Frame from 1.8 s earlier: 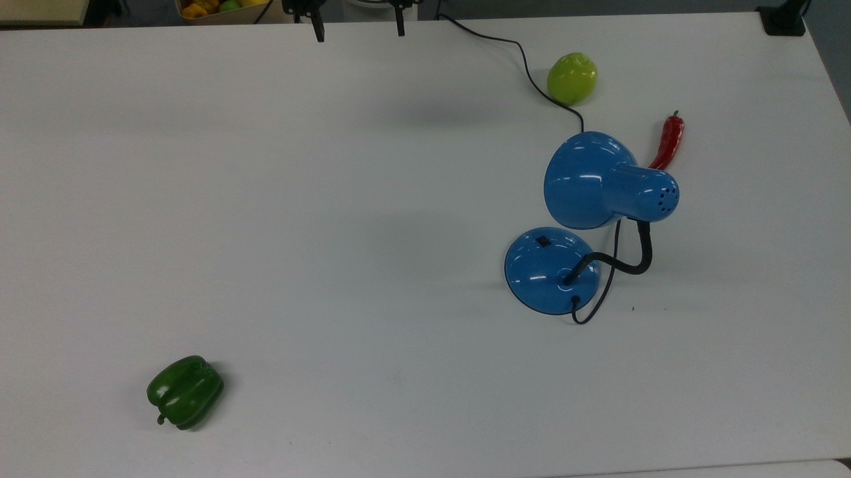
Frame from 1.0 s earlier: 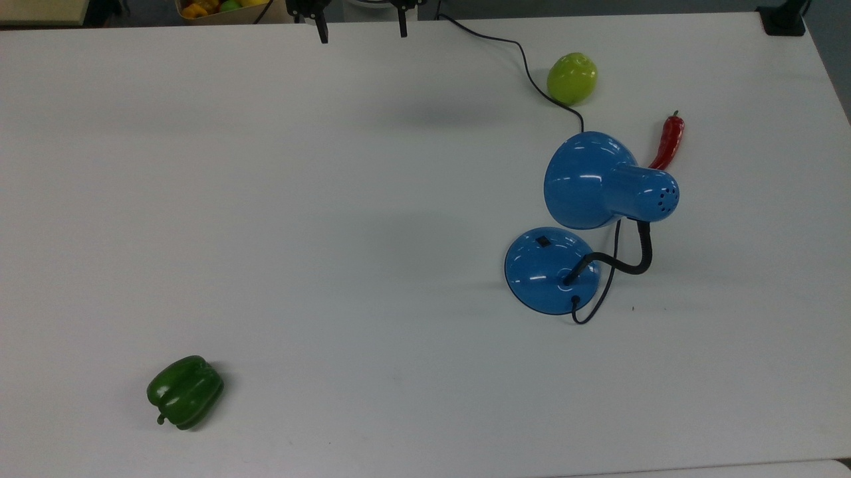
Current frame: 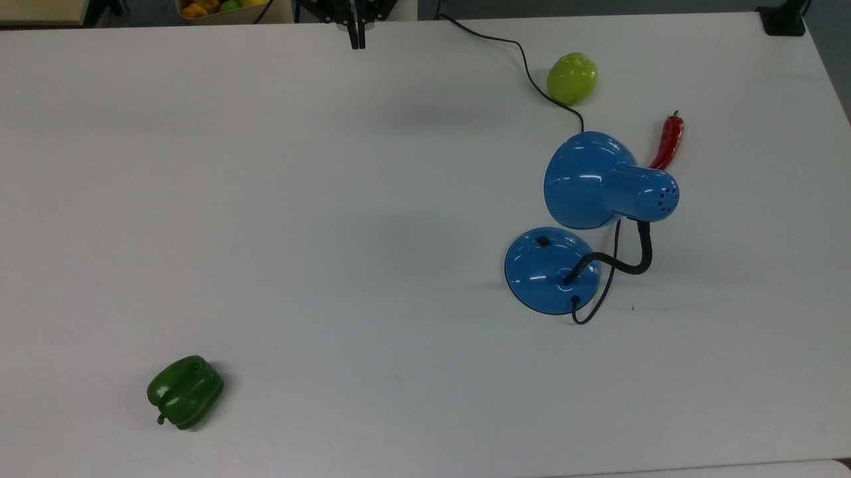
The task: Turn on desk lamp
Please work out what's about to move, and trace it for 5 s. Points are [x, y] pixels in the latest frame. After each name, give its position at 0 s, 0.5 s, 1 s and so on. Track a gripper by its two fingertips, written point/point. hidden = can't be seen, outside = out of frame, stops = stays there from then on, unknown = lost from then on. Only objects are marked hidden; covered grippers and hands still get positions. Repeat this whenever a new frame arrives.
gripper: [358, 43]/[364, 43] [371, 47]/[372, 47] [403, 75]/[404, 75] [430, 116]/[431, 115] [467, 152]/[468, 152] [503, 183]/[504, 183] [526, 207]/[527, 206] [535, 224]/[535, 223] [540, 232]/[540, 232] [547, 236]/[547, 236] [548, 238]/[548, 238]

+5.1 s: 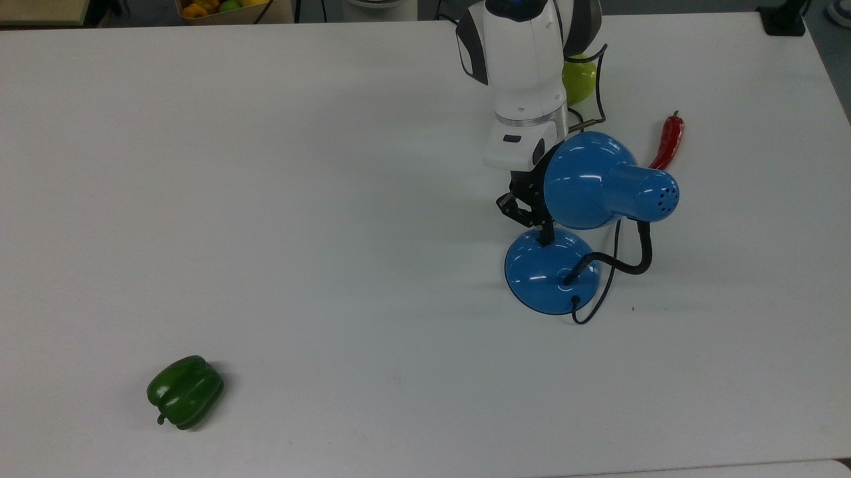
gripper: [548, 239]/[548, 239] [548, 241]/[548, 241] [548, 241]/[548, 241] [550, 245]/[550, 245] [550, 245]/[550, 245] [550, 247]/[550, 247] [549, 247]/[550, 247] [528, 229]/[528, 229] [495, 173]/[497, 173] [438, 107]/[473, 100] [361, 37]/[428, 32]

